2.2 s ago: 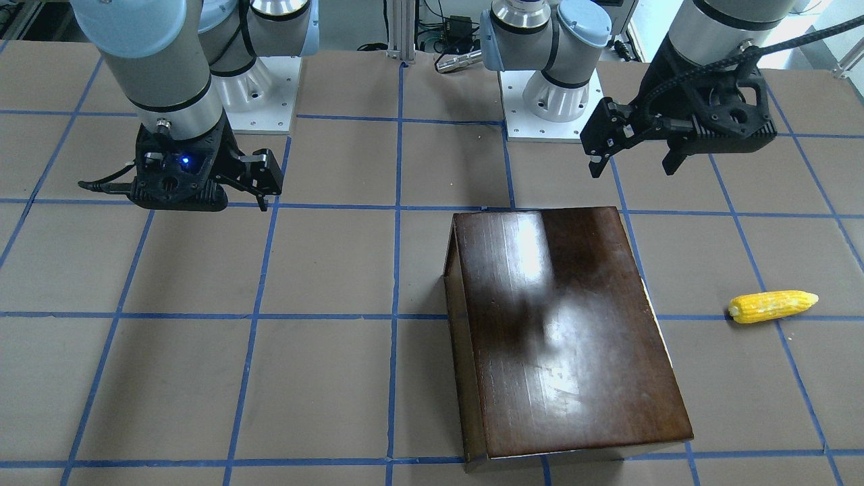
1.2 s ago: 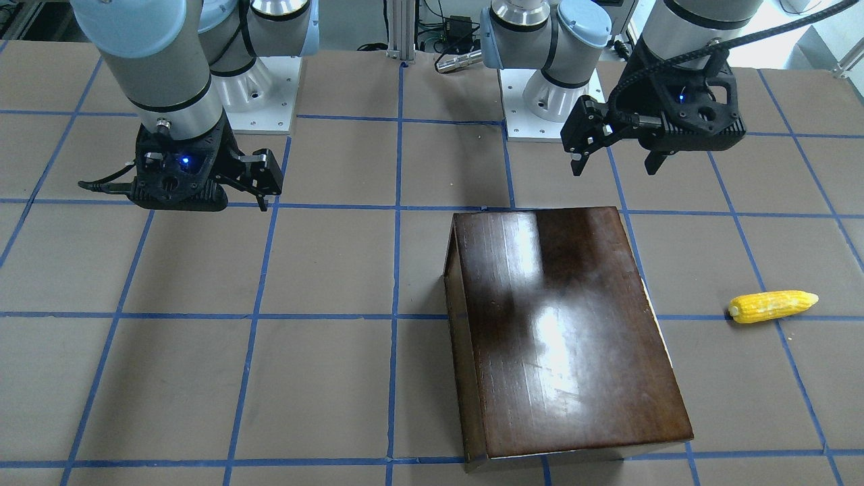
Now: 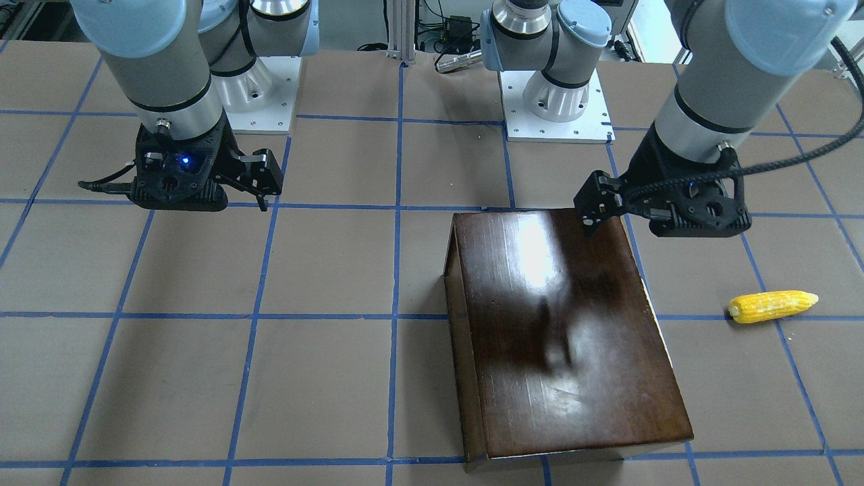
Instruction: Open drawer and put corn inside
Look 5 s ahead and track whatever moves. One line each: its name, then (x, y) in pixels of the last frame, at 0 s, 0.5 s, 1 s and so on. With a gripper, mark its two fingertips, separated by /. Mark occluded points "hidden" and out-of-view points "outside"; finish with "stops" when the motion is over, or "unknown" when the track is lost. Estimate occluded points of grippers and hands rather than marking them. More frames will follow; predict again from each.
robot's left gripper: (653, 230)/(588, 231) (716, 263)/(656, 264) (729, 290)/(677, 289) (716, 306)/(670, 306) (699, 315)/(656, 314) (692, 317)/(650, 314) (684, 320)/(643, 318) (679, 324)/(640, 323) (679, 326)/(640, 325) (681, 329)/(641, 327) (686, 329)/(645, 327)

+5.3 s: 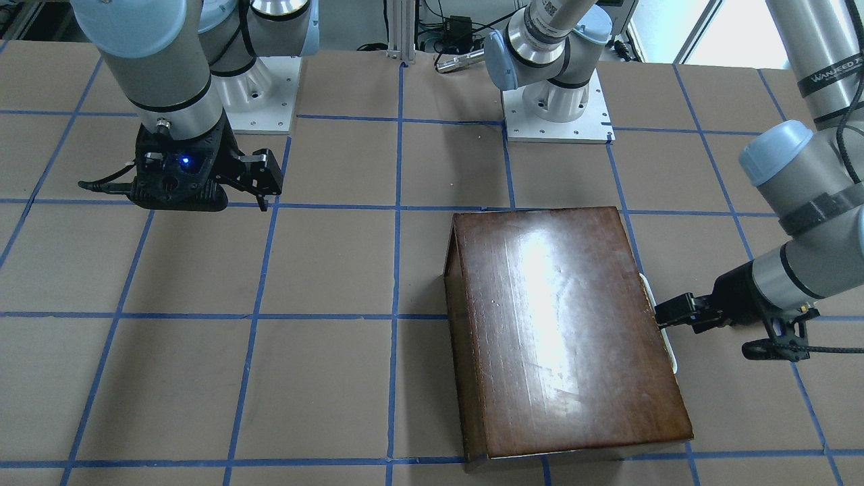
wooden drawer with white handle: (578, 328) (593, 327) (605, 326) (618, 325) (628, 325) (638, 324) (643, 324) stops
robot's left gripper: (690, 328)/(648, 327) (704, 327)/(663, 327) (724, 323)/(684, 324) (736, 320)/(694, 321) (747, 317)/(706, 319) (756, 316)/(715, 316) (765, 316)/(722, 315) (780, 310)/(737, 310) (801, 298)/(752, 290) (815, 293)/(765, 271) (808, 299)/(765, 267)

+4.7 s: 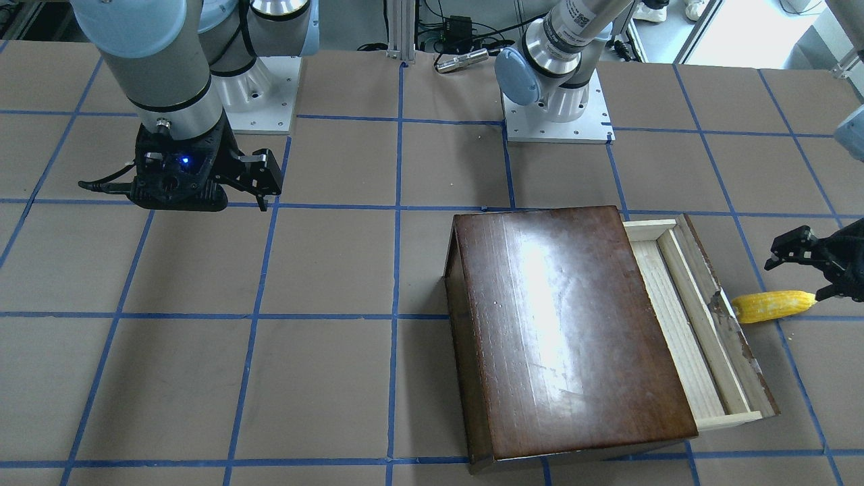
yellow corn cob: (771, 306) (771, 306) (771, 306) (771, 306) (771, 306) (771, 306) (771, 306) (772, 307) (773, 308) (797, 310) (801, 308)
robot's left gripper: (814, 295)/(767, 268) (803, 303)/(764, 267) (804, 307)/(772, 268) (801, 311)/(771, 272) (795, 315)/(766, 275) (787, 319)/(759, 280) (783, 326)/(755, 287) (773, 320)/(760, 303) (775, 315)/(766, 304) (800, 314)/(788, 304) (831, 315)/(816, 306)

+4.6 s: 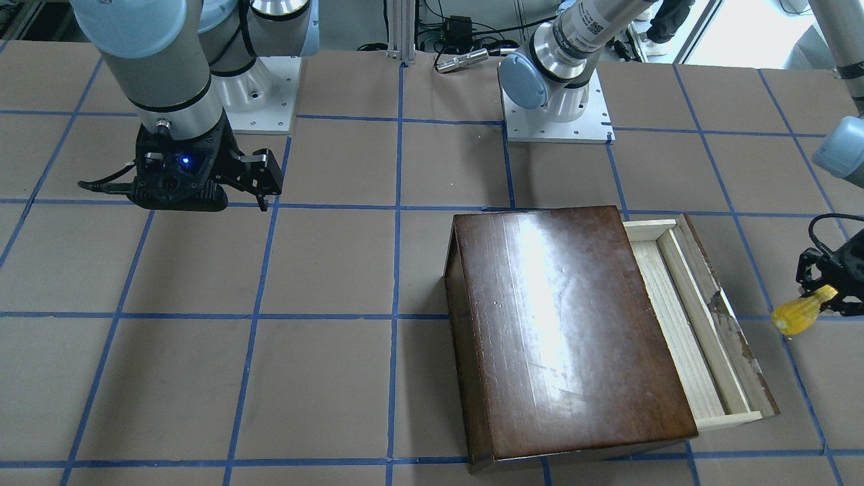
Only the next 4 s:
yellow corn cob: (803, 311) (800, 307) (797, 303) (762, 306) (721, 310) (699, 319) (686, 329) stops
robot's left gripper: (809, 315)/(795, 305) (835, 313)/(818, 304) (806, 303)/(788, 298) (748, 301)/(732, 300) (716, 313)/(703, 316) (697, 320)/(683, 322) (712, 314)/(671, 321) (723, 300)/(672, 308) (672, 254)/(608, 255)

